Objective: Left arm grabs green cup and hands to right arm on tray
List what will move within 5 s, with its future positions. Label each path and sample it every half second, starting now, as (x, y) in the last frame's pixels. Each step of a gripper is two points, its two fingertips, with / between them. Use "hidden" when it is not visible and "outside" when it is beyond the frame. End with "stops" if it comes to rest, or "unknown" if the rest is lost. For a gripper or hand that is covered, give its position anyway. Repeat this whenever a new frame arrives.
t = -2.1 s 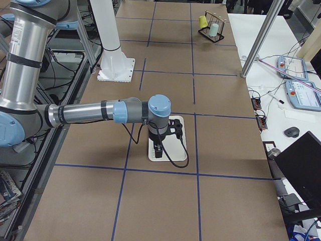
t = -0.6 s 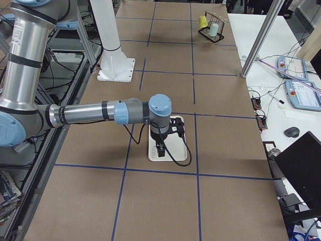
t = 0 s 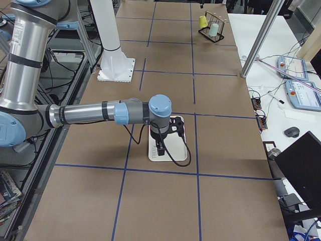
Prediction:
pale green cup: (214, 30) (214, 30) (214, 30) (214, 30) (214, 30) (214, 29) (214, 29) (213, 26) (210, 16) (205, 15) (198, 22)
robot's left gripper: (201, 7)/(201, 10) (208, 20)/(207, 24) (211, 23)/(210, 28) (213, 24)/(213, 30) (213, 26)/(213, 32) (213, 27)/(212, 32) (212, 27)/(212, 32) (214, 23)/(214, 27) (209, 13)/(209, 17) (202, 10)/(203, 13) (196, 21)/(197, 22)
robot's right gripper: (157, 137)/(160, 153) (157, 137)/(160, 153) (157, 137)/(160, 153) (157, 137)/(160, 153) (157, 137)/(160, 153) (157, 137)/(160, 153) (157, 137)/(160, 153) (157, 137)/(160, 153) (157, 137)/(160, 153) (161, 134)/(165, 150) (174, 114)/(175, 129)

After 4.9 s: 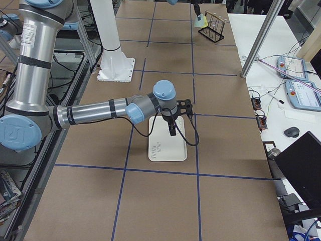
pale green cup: (199, 21) (192, 27) (182, 30) (171, 32) (165, 33) (161, 33) (159, 34) (159, 34) stops
robot's left gripper: (197, 20)/(198, 21) (189, 27)/(191, 26) (180, 33)/(183, 29) (170, 35)/(172, 30) (160, 35)/(161, 29) (157, 36)/(158, 29) (157, 36)/(159, 29) (157, 37)/(159, 30) (158, 39)/(159, 32) (156, 40)/(158, 33) (155, 40)/(157, 34)
robot's right gripper: (172, 119)/(174, 134) (179, 86)/(179, 100) (169, 61)/(169, 75) (159, 45)/(159, 57) (158, 34)/(158, 46) (161, 30)/(160, 42) (163, 28)/(162, 40) (163, 27)/(161, 39) (159, 28)/(158, 40) stops

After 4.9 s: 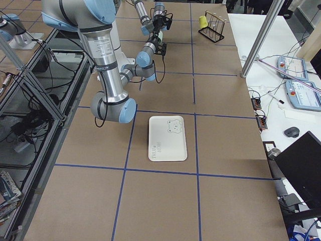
pale green cup: (157, 36) (157, 36) (157, 36) (157, 36) (159, 37) (162, 44) (167, 57) (172, 70) (176, 89) (177, 117) (176, 125)
robot's left gripper: (155, 40)/(157, 34) (155, 40)/(157, 33) (155, 40)/(157, 33) (155, 40)/(157, 33) (157, 41)/(160, 31) (171, 41)/(175, 32) (182, 46)/(186, 44) (182, 37)/(183, 42) (180, 18)/(178, 25) (177, 1)/(174, 5) outside
robot's right gripper: (159, 28)/(158, 39) (159, 30)/(158, 37) (159, 31)/(159, 36) (159, 33)/(159, 35) (160, 33)/(160, 34) (163, 36)/(163, 37) (175, 55)/(175, 56) (176, 72)/(176, 72) (178, 87)/(178, 87) (175, 112)/(176, 113) (170, 128)/(170, 129)

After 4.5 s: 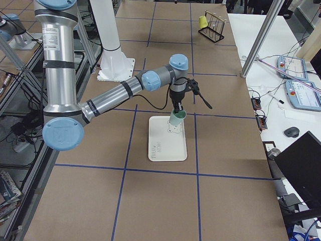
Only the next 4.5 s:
pale green cup: (177, 117) (176, 125) (175, 133) (174, 137) (172, 135) stops
robot's left gripper: (177, 1)/(174, 5) outside stops
robot's right gripper: (175, 113)/(176, 113) (170, 129)/(170, 129) (173, 132)/(173, 133) (172, 129)/(172, 130) (170, 125)/(171, 133) (167, 123)/(169, 136) (164, 124)/(166, 138) (153, 141)/(156, 157) (150, 142)/(152, 159) (150, 142)/(153, 159)

